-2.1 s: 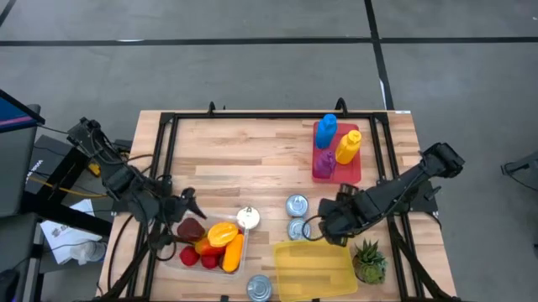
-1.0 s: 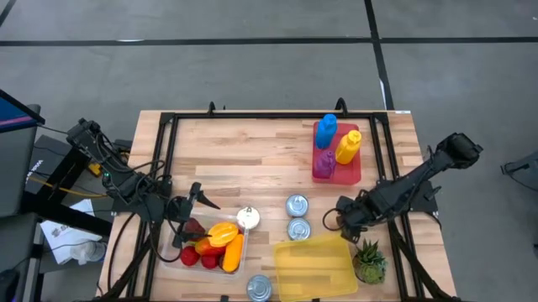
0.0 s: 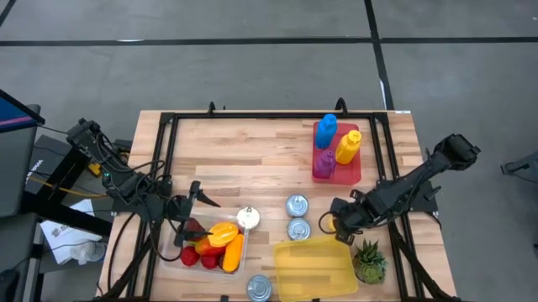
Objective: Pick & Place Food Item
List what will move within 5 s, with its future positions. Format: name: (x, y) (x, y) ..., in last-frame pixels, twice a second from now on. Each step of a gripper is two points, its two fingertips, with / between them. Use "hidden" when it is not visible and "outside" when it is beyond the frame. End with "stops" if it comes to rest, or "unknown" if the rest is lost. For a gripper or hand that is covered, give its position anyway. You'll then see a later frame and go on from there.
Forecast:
round yellow fruit: (338, 223) (337, 222) (336, 221) hidden hidden hidden hidden hidden (243, 227) (231, 232) (233, 232)
robot's left gripper: (221, 208)/(214, 233) (221, 205)/(215, 230) (221, 205)/(215, 230) (221, 205)/(215, 230) (221, 205)/(215, 230) (221, 205)/(215, 230) (224, 206)/(218, 232) (230, 195)/(225, 222) (221, 178)/(219, 206) stops
robot's right gripper: (340, 221)/(341, 220) (335, 216)/(335, 216) (334, 218)/(338, 210) (336, 220)/(346, 203) (332, 226)/(340, 210) (326, 223)/(332, 210) (291, 219)/(295, 203) (256, 217)/(258, 200) (229, 239)/(227, 222) (225, 245)/(221, 220) (228, 244)/(226, 217)

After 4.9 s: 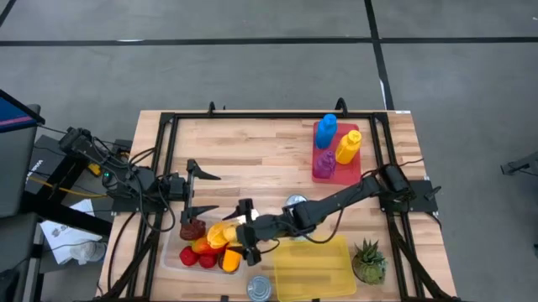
silver tin can: (297, 206) (297, 206) (297, 206) hidden hidden hidden (295, 205) (296, 206) (297, 241) (300, 259) (302, 262)
robot's right gripper: (226, 248)/(223, 221) (261, 231)/(263, 209) (290, 221)/(292, 203) (285, 218)/(287, 202) (290, 216)/(292, 205) (293, 214)/(294, 207) (294, 213)/(294, 213) (295, 213)/(295, 213) (298, 250)/(298, 250) (301, 273)/(301, 273) (300, 274)/(300, 270)

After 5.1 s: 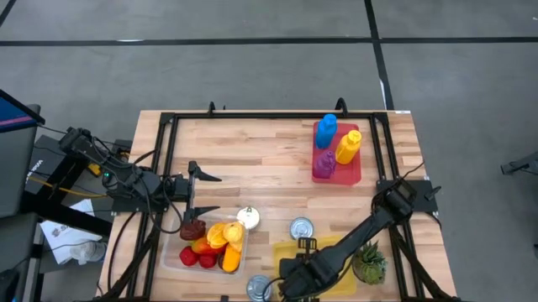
silver tin can: (302, 229) (302, 229) hidden (303, 226) hidden (290, 203) (290, 202) (290, 202) (293, 196) (298, 205) (299, 211)
robot's right gripper: (300, 274)/(300, 268) (289, 259)/(291, 241) (292, 229)/(293, 214) (300, 224)/(299, 209) (288, 203)/(289, 189) (289, 208)/(289, 193) (294, 218)/(293, 203) (293, 213)/(292, 207) (293, 208)/(293, 208) (298, 209)/(298, 209) (301, 218)/(301, 218)

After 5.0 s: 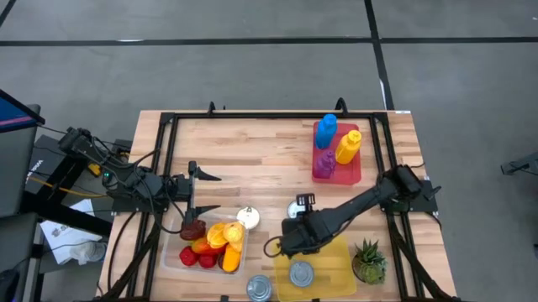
silver tin can: (299, 211) (299, 211) (297, 205) (305, 198) (302, 208) (301, 244) (306, 248) (309, 251) hidden (319, 249) (319, 247)
robot's right gripper: (301, 218)/(301, 218) (310, 221)/(308, 208) (306, 211)/(305, 208) (308, 205)/(308, 205) (306, 219)/(306, 219) (306, 260)/(306, 260) (308, 267)/(308, 267) (300, 272)/(299, 265) (268, 280)/(268, 280) (264, 290)/(264, 290) (268, 287)/(268, 287)

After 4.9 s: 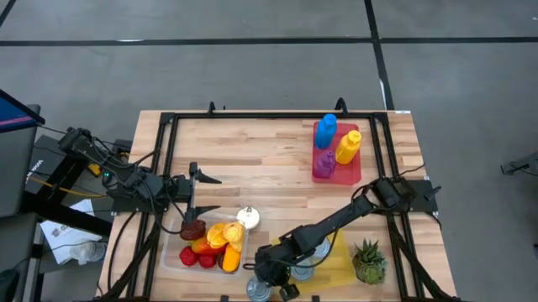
round yellow fruit: (233, 232) (233, 232) (233, 232) (230, 229) (225, 211) (219, 194) stops
silver tin can: (259, 288) (259, 288) (259, 288) hidden hidden (272, 216) (273, 216) hidden (273, 216) (274, 214) (276, 200)
clear bin of fruit: (204, 243) (204, 243) (204, 243) (203, 241) (204, 231) (204, 221) stops
robot's right gripper: (268, 287)/(268, 287) (266, 281)/(266, 281) (266, 275)/(266, 275) (267, 242)/(267, 242) (270, 213)/(270, 213) (275, 184)/(275, 184) (269, 203)/(269, 203) (263, 233)/(263, 218) (269, 229)/(269, 220) (272, 224)/(272, 221) (275, 210)/(275, 210)

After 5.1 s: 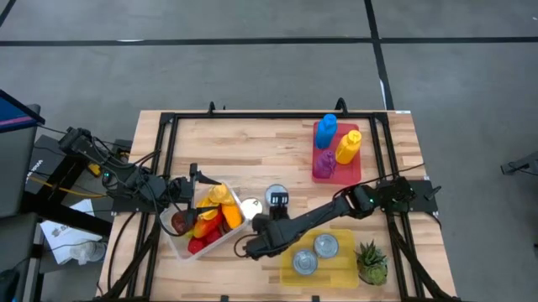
silver tin can: (277, 196) (274, 208) (274, 224) stops
robot's left gripper: (222, 185)/(221, 207) (222, 185)/(221, 207) (222, 185)/(221, 207) (228, 197)/(223, 219) (225, 207)/(218, 229) (234, 215)/(227, 237) (273, 198)/(267, 217) (271, 152)/(272, 170) (225, 143)/(232, 157) (227, 153)/(233, 166) (248, 149)/(251, 164)
robot's right gripper: (276, 206)/(276, 206) (276, 214)/(276, 214) (285, 238)/(285, 238) (241, 250)/(241, 250) (209, 292)/(209, 292) (264, 255)/(264, 255) (299, 236)/(299, 232) (304, 235)/(304, 232) (305, 235)/(304, 231) (303, 231)/(303, 228) (303, 230)/(302, 227)

